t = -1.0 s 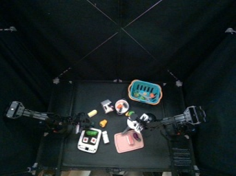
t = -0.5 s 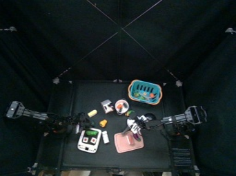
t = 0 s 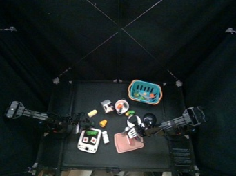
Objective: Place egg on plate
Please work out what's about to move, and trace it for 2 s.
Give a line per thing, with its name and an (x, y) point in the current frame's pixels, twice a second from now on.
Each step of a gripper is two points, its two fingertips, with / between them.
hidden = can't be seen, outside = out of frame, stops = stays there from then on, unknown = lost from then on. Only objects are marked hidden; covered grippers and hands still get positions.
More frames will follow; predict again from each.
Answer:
right gripper: (125, 130)/(135, 125) (123, 137)/(136, 135) (122, 140)/(134, 139) (120, 141)/(132, 140) (118, 141)/(130, 141)

